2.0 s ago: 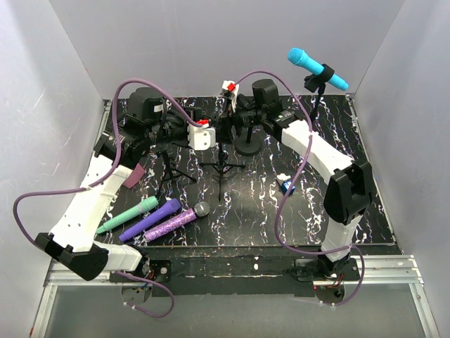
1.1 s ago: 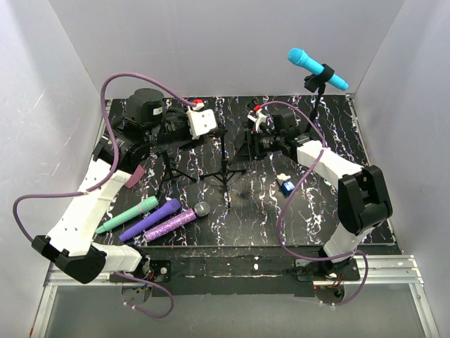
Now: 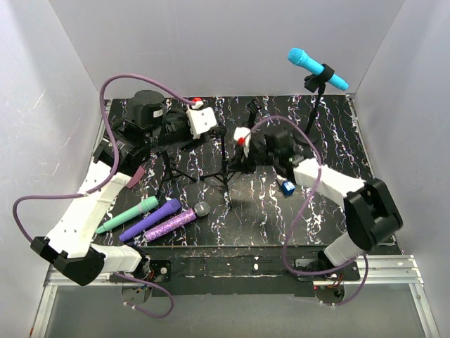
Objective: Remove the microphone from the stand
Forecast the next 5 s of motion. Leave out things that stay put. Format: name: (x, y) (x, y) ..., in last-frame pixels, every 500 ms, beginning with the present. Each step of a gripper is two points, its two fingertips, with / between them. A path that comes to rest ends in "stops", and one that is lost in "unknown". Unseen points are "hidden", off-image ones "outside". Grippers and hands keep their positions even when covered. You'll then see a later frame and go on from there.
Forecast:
robot's right gripper: (228, 166)/(229, 162) (231, 169)/(232, 154) (232, 161)/(237, 150) (225, 167)/(229, 164) (224, 163)/(227, 161) (227, 162)/(227, 162) (228, 164)/(228, 155) (229, 159)/(233, 144) (227, 160)/(233, 153) (234, 170)/(240, 163) (228, 163)/(234, 154)

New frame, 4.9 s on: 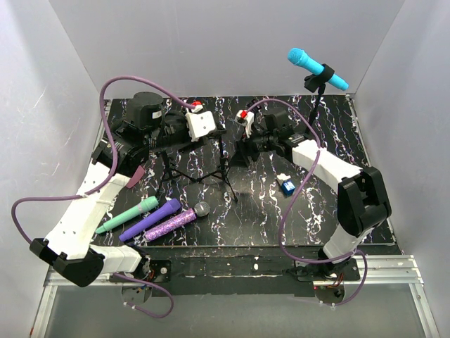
black tripod microphone stand: (221, 161) (221, 161) (221, 161) (222, 161) (222, 161) (222, 161) (222, 161) (222, 161) (223, 162) (225, 167) (224, 173)
robot's left gripper: (205, 123)/(209, 138) (205, 122)/(209, 137) (205, 122)/(210, 137) (205, 122)/(210, 137) (205, 122)/(210, 137) (205, 123)/(209, 138) (206, 123)/(210, 138) (206, 123)/(210, 138) (206, 123)/(210, 138) (213, 132)/(214, 148) (212, 152)/(211, 166)
robot's right gripper: (228, 163)/(234, 154) (230, 164)/(237, 156) (230, 161)/(236, 152) (229, 163)/(235, 154) (233, 164)/(239, 155) (230, 154)/(236, 145) (234, 164)/(240, 155) (231, 158)/(237, 150) (237, 169)/(244, 160) (246, 169)/(252, 157) (245, 172)/(250, 161)

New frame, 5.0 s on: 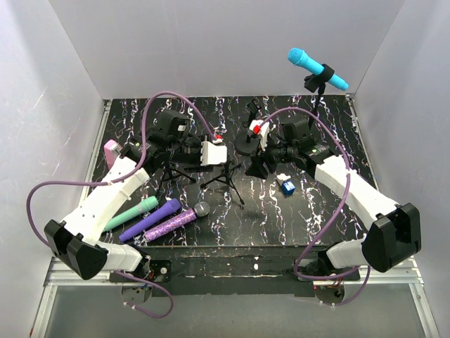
blue microphone: (317, 69) (317, 69) (317, 69) (317, 69) (317, 69) (317, 69) (317, 69) (316, 69) (313, 68) (310, 68) (308, 71)
black tripod microphone stand: (224, 173) (221, 161) (219, 158) (213, 147) (207, 140) (202, 135) stops
robot's left gripper: (211, 152)/(211, 165) (204, 128)/(208, 140) (205, 122)/(208, 134) (201, 108)/(203, 116) (191, 96)/(193, 103) (183, 99)/(190, 119) (192, 101)/(206, 129) (200, 117)/(212, 146) (203, 117)/(215, 145) stops
robot's right gripper: (245, 172)/(250, 161) (247, 169)/(253, 158) (248, 165)/(255, 154) (251, 164)/(258, 153) (253, 163)/(260, 152) (270, 137)/(283, 125) (316, 87)/(334, 77) (314, 78)/(331, 68) (310, 76)/(324, 66) (297, 73)/(311, 60) (299, 70)/(305, 62)

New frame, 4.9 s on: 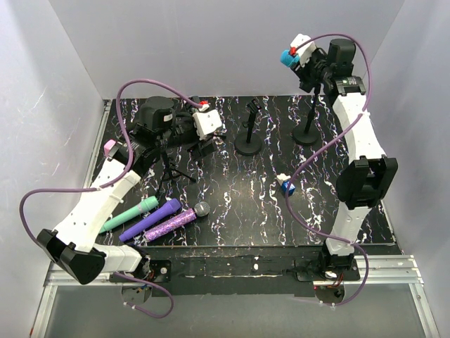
blue microphone: (308, 68) (309, 80) (294, 104) (270, 123) (252, 132) (251, 132) (251, 132) (251, 132) (251, 132) (262, 125) (271, 124)
black round-base microphone stand: (311, 107) (307, 115) (289, 137) (269, 156) (259, 163) (259, 163) (259, 163) (259, 163) (259, 163) (262, 162) (265, 161)
robot's left gripper: (206, 116)/(217, 145) (207, 116)/(218, 145) (210, 118)/(220, 146) (211, 119)/(222, 147) (215, 122)/(227, 148) (219, 129)/(233, 151) (217, 125)/(233, 149) (217, 125)/(232, 150) (206, 138)/(223, 161) (226, 136)/(240, 157) (250, 130)/(258, 153)
robot's right gripper: (297, 72)/(306, 62) (301, 80)/(307, 71) (284, 99)/(290, 89) (251, 130)/(254, 119) (236, 136)/(244, 112) (242, 134)/(249, 110) (262, 130)/(273, 109) (261, 137)/(269, 115) (240, 137)/(242, 117) (245, 121)/(247, 114) (259, 118)/(261, 111)

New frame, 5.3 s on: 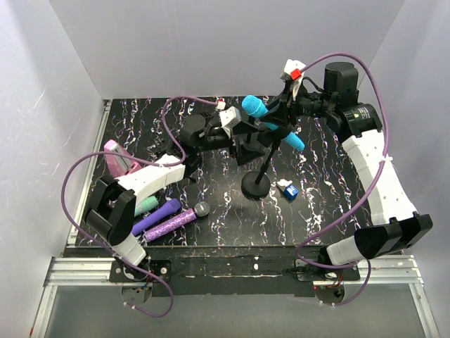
blue microphone: (272, 123) (272, 123) (268, 115) (262, 96) (255, 77) (258, 66) (263, 59) (261, 57) (258, 58) (234, 84) (193, 155)
black round-base microphone stand: (266, 161) (266, 161) (266, 161) (265, 159) (265, 158) (254, 157) stops
robot's left gripper: (258, 130)/(265, 152) (266, 124)/(270, 146) (268, 131)/(271, 148) (270, 138)/(271, 144) (269, 132)/(271, 142) (260, 123)/(267, 140) (248, 80)/(265, 104) (258, 64)/(275, 77) (265, 67)/(271, 74) (237, 69)/(244, 78) (185, 174)/(187, 184)
robot's right gripper: (260, 116)/(263, 109) (260, 116)/(263, 109) (259, 116)/(262, 109) (259, 111)/(262, 105) (249, 67)/(252, 60) (251, 57)/(257, 50) (260, 43)/(267, 39) (260, 40)/(266, 38) (260, 44)/(266, 41) (266, 111)/(282, 95) (283, 130)/(302, 115)

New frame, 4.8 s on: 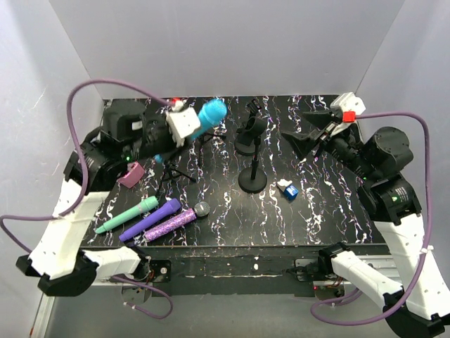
blue microphone: (192, 131) (195, 203) (200, 216) (198, 219) stops
mint green microphone: (128, 215) (128, 215) hidden hidden hidden hidden hidden hidden (120, 200) stops
purple microphone: (150, 220) (150, 220) (150, 219) (148, 218) (147, 215) (146, 213) stops
glittery purple microphone with silver head: (176, 222) (176, 222) (176, 221) (174, 215) (172, 211) stops
robot's left gripper: (188, 132)/(194, 143) (190, 208)/(191, 216) (196, 221)/(198, 229) (193, 219)/(195, 228) (195, 211)/(198, 225) (207, 177)/(215, 200) (207, 171)/(216, 193) (217, 159)/(226, 181) (239, 155)/(249, 171) (254, 161)/(257, 165) (248, 153)/(253, 157)
robot's right gripper: (282, 130)/(300, 113) (281, 128)/(299, 113) (283, 120)/(303, 106) (285, 124)/(305, 110) (280, 152)/(296, 137) (260, 150)/(269, 136) (251, 143)/(256, 131) (250, 136)/(254, 131) (250, 134)/(255, 131) (252, 133)/(257, 131) (262, 129)/(269, 131)

